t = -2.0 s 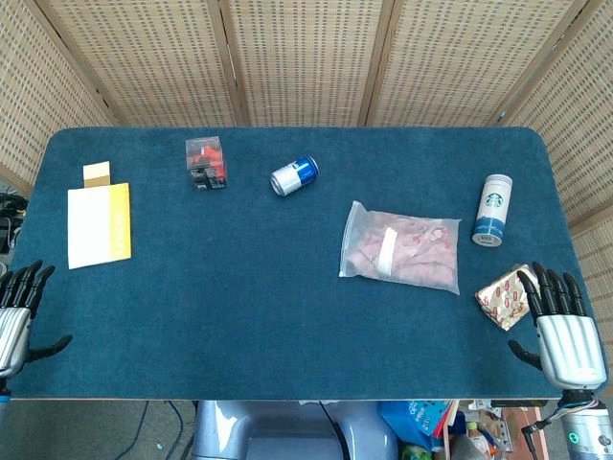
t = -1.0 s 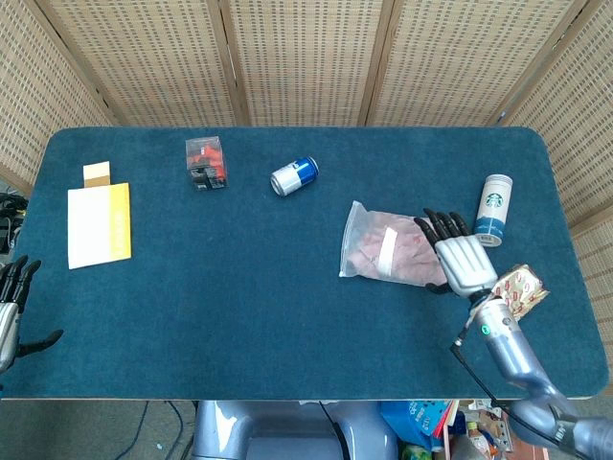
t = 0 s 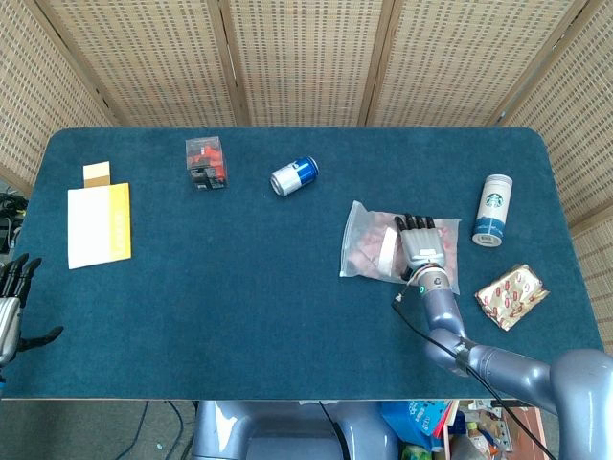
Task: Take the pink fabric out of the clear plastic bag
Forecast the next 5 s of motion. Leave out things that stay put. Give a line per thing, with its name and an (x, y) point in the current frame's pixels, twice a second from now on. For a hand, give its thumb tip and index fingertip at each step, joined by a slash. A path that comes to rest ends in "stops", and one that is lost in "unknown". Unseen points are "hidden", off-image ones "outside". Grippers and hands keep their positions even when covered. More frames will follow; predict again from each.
clear plastic bag: (400, 247) (399, 246) (357, 241) (292, 257) (267, 263) (270, 255) (273, 252) (277, 252) (282, 252) (282, 250) (279, 248)
pink floral fabric: (403, 250) (400, 249) (358, 248) (291, 263) (267, 267) (271, 259) (274, 257) (278, 257) (283, 257) stops
left robot hand: (63, 328)/(41, 258) (64, 329)/(43, 259) (64, 320)/(43, 250) (93, 276)/(76, 205) (145, 253)/(149, 209) (201, 265)/(208, 226) (226, 274)/(237, 231) (232, 281)/(245, 230) (238, 280)/(248, 234) (238, 274)/(248, 236) (238, 269)/(244, 234)
right robot hand: (402, 277)/(396, 218) (403, 265)/(403, 234) (369, 261)/(362, 223) (312, 270)/(292, 233) (285, 276)/(265, 241) (288, 270)/(272, 233) (290, 267)/(275, 229) (293, 266)/(277, 227) (297, 265)/(280, 226) (299, 266)/(284, 227) (304, 266)/(283, 215)

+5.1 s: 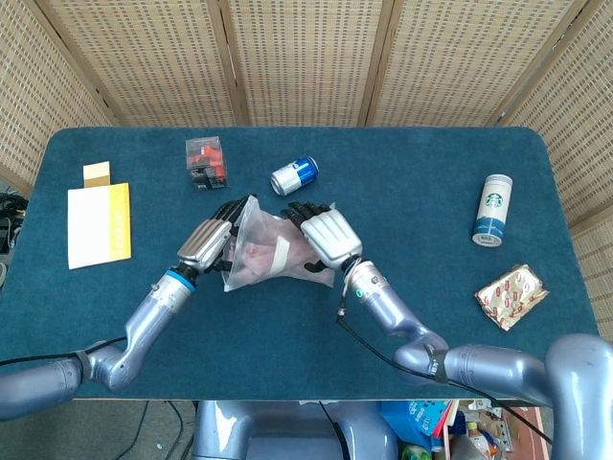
clear plastic bag: (278, 247) (271, 242) (281, 238) (294, 241) (299, 245) (301, 247) (302, 247) (304, 248) (305, 248) (318, 243) (352, 231)
pink floral fabric: (283, 253) (276, 247) (285, 241) (297, 243) (302, 248) (304, 251) (305, 251) (307, 253) (307, 254) (265, 240) (165, 208)
left robot hand: (239, 267)/(243, 234) (245, 256)/(252, 225) (257, 250)/(266, 217) (268, 248)/(278, 215) (274, 252)/(283, 219) (275, 255)/(284, 221) (273, 257)/(283, 223) (271, 258)/(282, 226) (270, 255)/(280, 224) (232, 239)/(237, 208) (142, 207)/(140, 176)
right robot hand: (306, 265)/(283, 212) (366, 271)/(342, 210) (402, 284)/(374, 243) (376, 291)/(351, 279) (338, 303)/(321, 304) (323, 295)/(312, 303) (321, 290)/(314, 298) (323, 288)/(319, 296) (328, 288)/(324, 295) (351, 278)/(347, 286) (399, 256)/(394, 264)

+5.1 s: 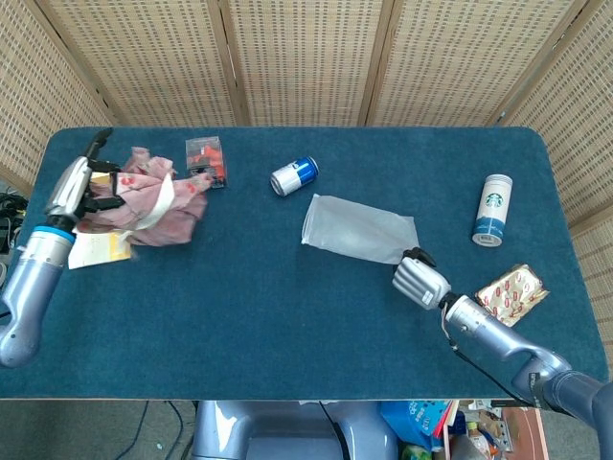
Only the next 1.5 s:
clear plastic bag: (359, 229) (364, 230) (358, 233) (326, 240)
pink floral fabric: (146, 202) (104, 226) (124, 246) (125, 248)
left robot hand: (125, 201)/(121, 170) (84, 210)/(78, 172) (77, 225)/(67, 160) (74, 226)/(38, 149)
right robot hand: (408, 252)/(403, 260) (414, 251)/(406, 261) (418, 254)/(406, 259) (421, 266)/(399, 246)

